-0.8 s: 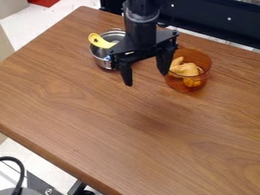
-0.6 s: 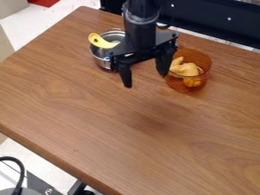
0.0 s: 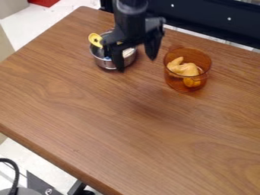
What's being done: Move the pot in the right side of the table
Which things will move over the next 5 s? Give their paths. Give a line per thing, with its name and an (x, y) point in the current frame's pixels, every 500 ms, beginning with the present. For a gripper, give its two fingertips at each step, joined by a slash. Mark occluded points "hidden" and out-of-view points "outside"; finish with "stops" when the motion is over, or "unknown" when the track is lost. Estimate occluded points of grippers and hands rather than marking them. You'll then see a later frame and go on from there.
steel pot: (114, 50) (114, 50) (114, 50) (114, 50) (114, 50) (114, 50) (115, 50) (116, 49) (115, 50) (111, 53) (106, 55)
yellow brush: (113, 46) (113, 46) (113, 46) (113, 46) (113, 46) (113, 46) (113, 46) (114, 47) (112, 48) (108, 51) (103, 53)
blue and grey scoop: (113, 50) (113, 50) (113, 50) (113, 50) (113, 50) (113, 50) (113, 50) (115, 49) (114, 50) (109, 52) (105, 55)
black gripper: (121, 71)/(152, 59) (120, 39)/(147, 27) (120, 38)/(146, 27) (119, 37)/(144, 27) (120, 36)/(143, 27) (121, 40)/(143, 31) (126, 44)/(145, 37) (132, 47)/(148, 43) (134, 50)/(146, 47) (131, 51)/(139, 50) (128, 53)/(132, 53)

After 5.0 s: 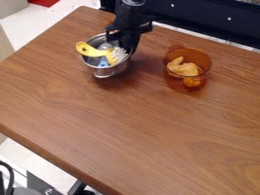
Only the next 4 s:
steel pot: (106, 55) (110, 71) (138, 96) (175, 118) (183, 126) (184, 131) stops
yellow brush: (103, 53) (106, 68) (136, 93) (172, 117) (180, 126) (180, 130) stops
blue and grey scoop: (105, 55) (109, 70) (136, 94) (171, 117) (178, 126) (178, 131) (179, 131) stops
black gripper: (128, 53)/(132, 53) (135, 71)/(141, 72) (167, 101)/(174, 100) (203, 127)/(210, 125) (210, 136)/(218, 135) (208, 139)/(222, 138) (190, 123)/(225, 119) (173, 98)/(206, 90) (157, 72)/(187, 61)

